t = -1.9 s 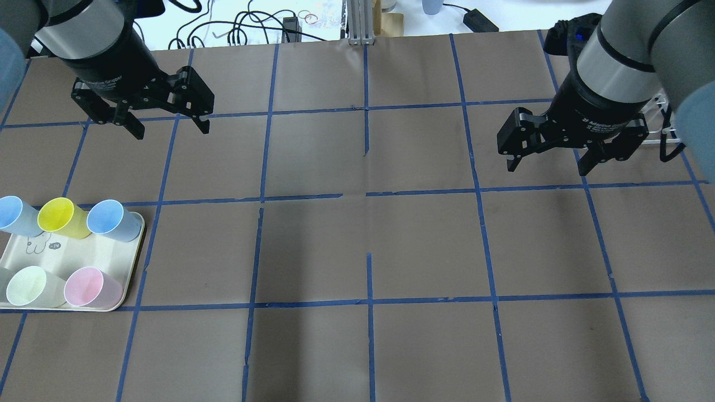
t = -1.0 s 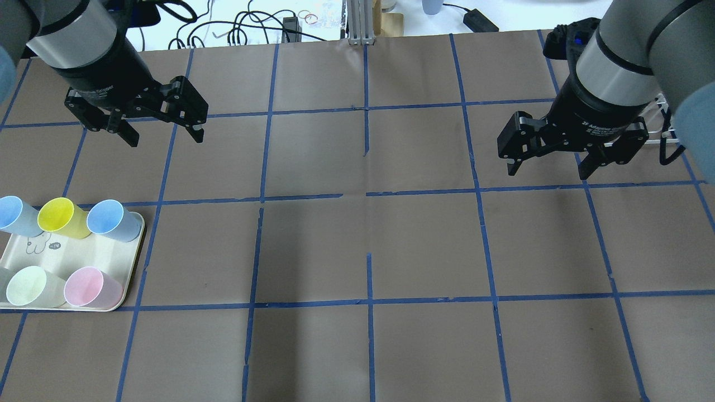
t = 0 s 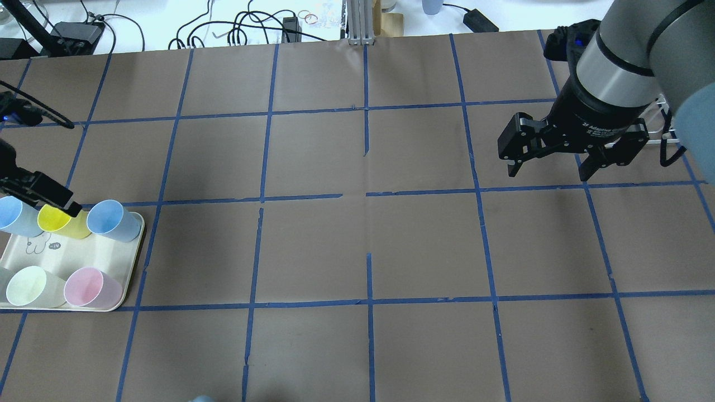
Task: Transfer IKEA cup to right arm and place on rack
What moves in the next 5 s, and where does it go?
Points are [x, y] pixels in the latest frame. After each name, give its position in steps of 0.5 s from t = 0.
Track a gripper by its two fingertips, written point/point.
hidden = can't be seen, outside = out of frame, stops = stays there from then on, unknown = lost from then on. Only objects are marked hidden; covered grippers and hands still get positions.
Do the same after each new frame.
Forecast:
white plastic cup: [36, 287] [36, 287] [36, 287] [36, 287] [36, 287] [36, 287] [36, 287] [38, 284] [28, 274] [33, 240] [82, 196]
robot's left gripper: [40, 201]/[78, 210] [38, 231]/[70, 248] [22, 241]/[52, 259] [3, 250]/[29, 270] [7, 255]/[28, 278] [16, 257]/[34, 282] [23, 263]/[35, 280] [29, 275]/[30, 276] [16, 268]/[17, 269] outside [71, 184]/[71, 184]
robot's right gripper: [515, 171]/[579, 175] [514, 171]/[579, 176] [512, 169]/[576, 174] [489, 161]/[550, 169] [438, 153]/[493, 170] [392, 128]/[436, 160] [385, 102]/[412, 144] [377, 84]/[389, 135] [379, 71]/[382, 126] [382, 59]/[380, 116] [380, 66]/[378, 119]

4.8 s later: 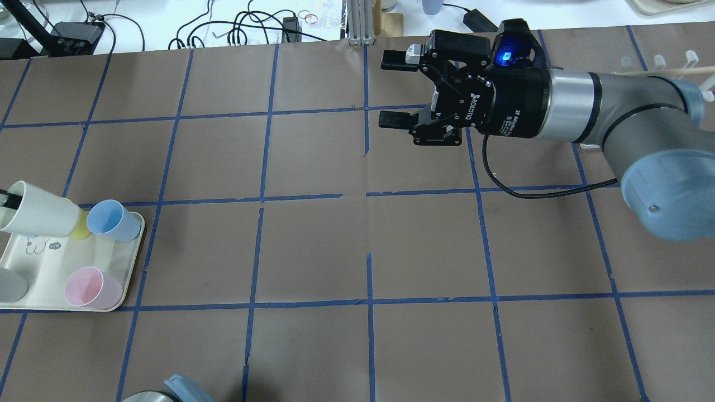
white plastic cup: [40, 211] [136, 175] [232, 140] [291, 124] [332, 115] [344, 113] [345, 113] [345, 113] [343, 111] [341, 108] [367, 96]
robot's left gripper: [24, 204]/[24, 205] [134, 167]/[134, 167] [228, 143]/[227, 142] [287, 141]/[287, 140] [324, 127]/[324, 125] [332, 126]/[332, 125] [333, 126]/[333, 125] [333, 126]/[333, 125] [333, 129]/[333, 124] [333, 127]/[333, 125] [330, 134]/[330, 116]
robot's right gripper: [381, 62]/[379, 117] [379, 68]/[378, 121] [379, 68]/[378, 121] [379, 71]/[378, 124] [376, 80]/[375, 135] [375, 82]/[374, 141] [374, 79]/[372, 143] [368, 84]/[367, 143] [357, 94]/[357, 144] [358, 93]/[358, 139] [377, 75]/[377, 122]

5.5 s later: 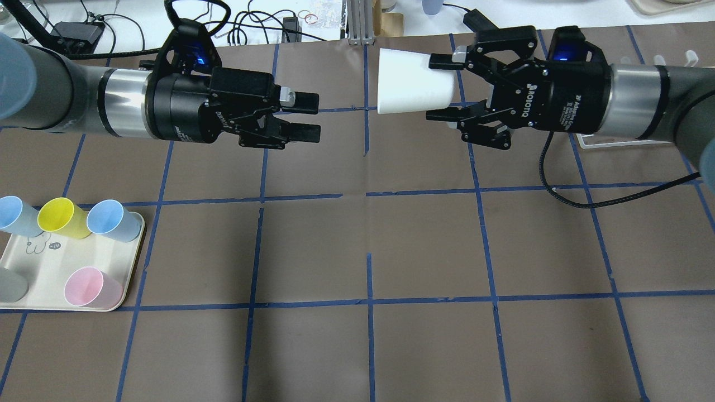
white plastic cup: [414, 82] [496, 99] [577, 117] [632, 121] [644, 107] [656, 93] [652, 97] [647, 105] [641, 112] [634, 119] [632, 121]
robot's left gripper: [322, 134]/[320, 105] [310, 139]/[313, 102] [275, 166]/[305, 144] [205, 144]/[248, 142] [179, 125]/[235, 134] [159, 122]/[216, 128] [171, 123]/[225, 126] [169, 126]/[223, 130] [164, 117]/[219, 120] [156, 133]/[212, 135] [152, 131]/[209, 133]
robot's right gripper: [430, 65]/[428, 110] [501, 81]/[510, 118] [582, 115]/[610, 132] [640, 113]/[676, 111] [656, 92]/[691, 85] [655, 87]/[689, 79] [653, 90]/[686, 82] [648, 99]/[680, 91] [640, 107]/[670, 101] [634, 114]/[664, 108] [631, 117]/[661, 111]

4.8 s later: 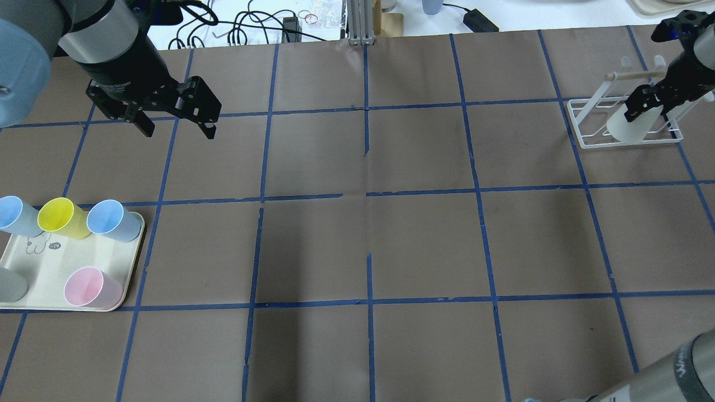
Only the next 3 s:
robot's right gripper: [633, 116]/[662, 110] [628, 118]/[664, 111] [635, 109]/[680, 100] [626, 114]/[682, 114] [571, 135]/[635, 135] [537, 174]/[602, 173] [523, 183]/[588, 183]

